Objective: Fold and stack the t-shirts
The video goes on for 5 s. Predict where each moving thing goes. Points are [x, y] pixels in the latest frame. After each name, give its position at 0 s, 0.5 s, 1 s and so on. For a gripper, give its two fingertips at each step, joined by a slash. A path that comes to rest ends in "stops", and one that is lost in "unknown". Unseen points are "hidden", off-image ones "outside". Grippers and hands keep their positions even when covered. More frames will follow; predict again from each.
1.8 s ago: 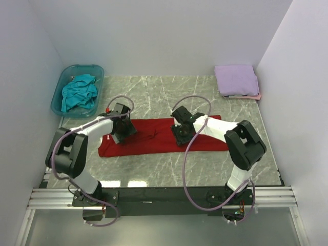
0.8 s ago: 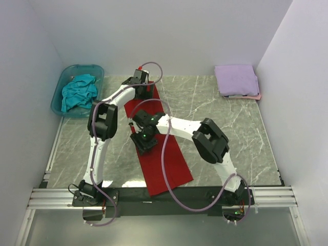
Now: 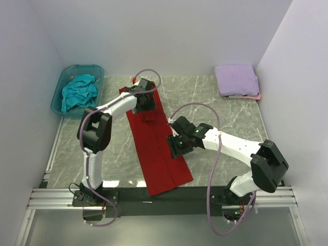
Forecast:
red t-shirt: [156, 137] [157, 130] [157, 125] [157, 125] [157, 125] [157, 125] [157, 125] [156, 128] [155, 128] [154, 118] [153, 114]
robot's left gripper: [139, 112]/[151, 109] [145, 109]/[156, 106] [145, 102]/[158, 98] [128, 113]/[143, 106] [128, 164]/[143, 158] [136, 171]/[147, 168] [138, 172]/[145, 171] [143, 173]/[143, 173] [142, 174]/[142, 174] [136, 132]/[136, 132] [134, 120]/[134, 120]
robot's right gripper: [172, 157]/[180, 154] [174, 153]/[182, 150] [176, 153]/[184, 151] [181, 162]/[187, 161] [181, 167]/[185, 166] [181, 167]/[181, 167] [181, 167]/[181, 167] [181, 168]/[181, 168] [184, 167]/[184, 167] [174, 131]/[174, 131] [170, 118]/[170, 118]

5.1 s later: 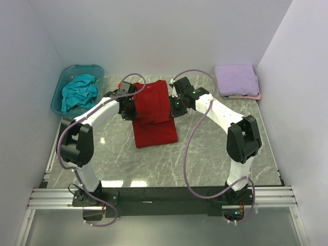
robot's left gripper: [134, 120]/[134, 120] [135, 116]/[135, 116] [133, 114]/[138, 113] [128, 113]/[137, 110] [145, 136]/[147, 136] [145, 140]/[147, 139] [140, 120]/[143, 118] [138, 111]/[140, 109] [132, 111]/[137, 106] [137, 138]/[139, 136] [128, 145]/[131, 141]
robot's right gripper: [171, 117]/[171, 117] [171, 116]/[171, 116] [171, 115]/[171, 115] [168, 112]/[172, 112] [155, 123]/[155, 123] [151, 103]/[152, 103] [156, 107]/[158, 108] [163, 107]/[164, 108] [167, 109]/[168, 110] [160, 132]/[162, 133] [169, 135]/[170, 136]

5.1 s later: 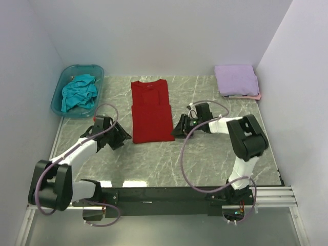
red t-shirt: [153, 111] [153, 111] [153, 111] [153, 111] [153, 111] [153, 111] [152, 117] [158, 143] [158, 141] [158, 136] [158, 136]
robot's left gripper: [124, 144]/[131, 137] [129, 140]/[139, 136] [131, 141]/[138, 139] [136, 140]/[137, 140] [137, 140]/[137, 140] [137, 140]/[137, 140] [137, 145]/[137, 144] [140, 181]/[140, 181] [142, 157]/[142, 157] [137, 140]/[137, 140] [136, 133]/[136, 132]
robot's right gripper: [171, 134]/[174, 136] [175, 136]/[184, 137] [173, 135]/[183, 136] [167, 136]/[177, 136] [168, 140]/[176, 140] [168, 140]/[173, 140] [173, 145]/[173, 145] [188, 175]/[188, 175] [187, 150]/[187, 150] [181, 129]/[181, 129] [175, 123]/[175, 123]

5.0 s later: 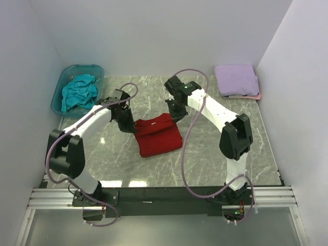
robot's left gripper: [136, 132]/[136, 132] [136, 127]/[136, 127] [131, 127]/[137, 124] [131, 120]/[139, 116] [141, 117]/[146, 113] [136, 116]/[143, 110] [146, 122]/[148, 119] [133, 138]/[135, 134] [143, 134]/[145, 132] [140, 145]/[140, 145] [139, 146]/[139, 145]
robot's right gripper: [175, 122]/[175, 122] [172, 115]/[172, 115] [171, 119]/[173, 119] [166, 112]/[172, 111] [157, 110]/[161, 112] [159, 110]/[162, 113] [161, 117]/[163, 119] [163, 129]/[165, 132] [147, 133]/[148, 134] [147, 142]/[148, 143] [158, 142]/[158, 143]

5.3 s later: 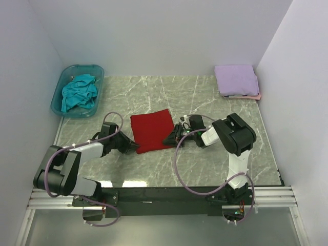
red t-shirt: [154, 131] [153, 132] [153, 132] [153, 132] [153, 132] [153, 132] [153, 132] [153, 133] [154, 134] [158, 131] [163, 125]
robot's left gripper: [138, 146]/[138, 146] [127, 128]/[128, 127] [130, 120]/[131, 118] [122, 120]/[129, 113] [149, 128]/[163, 131] [171, 141]/[178, 148] [171, 142]/[177, 149] [174, 146]/[174, 146] [174, 140]/[174, 140] [174, 142]/[174, 142] [168, 138]/[178, 145]
robot's right gripper: [162, 142]/[163, 143] [162, 121]/[163, 122] [164, 114]/[165, 116] [170, 110]/[173, 113] [194, 122]/[206, 127] [207, 137]/[218, 146] [205, 136]/[216, 145] [200, 136]/[209, 145] [178, 131]/[184, 140] [161, 132]/[166, 138] [166, 136]/[166, 136]

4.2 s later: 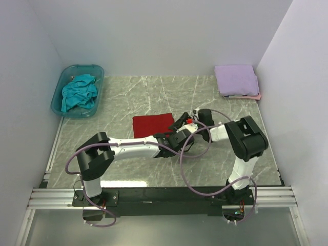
red t-shirt: [155, 134] [160, 128] [166, 122] [185, 104] [200, 89] [214, 77] [222, 72] [227, 71] [232, 72] [235, 74] [236, 75]
robot's left gripper: [174, 142]/[174, 142] [174, 142]/[175, 143] [159, 129]/[173, 135] [124, 121]/[140, 120] [112, 135]/[128, 130] [114, 144]/[130, 138] [114, 146]/[130, 141] [114, 149]/[130, 143] [115, 150]/[131, 144] stops
robot's right gripper: [168, 129]/[173, 137] [165, 138]/[165, 138] [171, 129]/[171, 129] [196, 106]/[196, 106] [209, 83]/[209, 83] [223, 75]/[223, 75] [230, 74]/[230, 74] [240, 72]/[240, 72] [244, 77]/[244, 77] [248, 75]/[253, 75] [242, 82]/[253, 82]

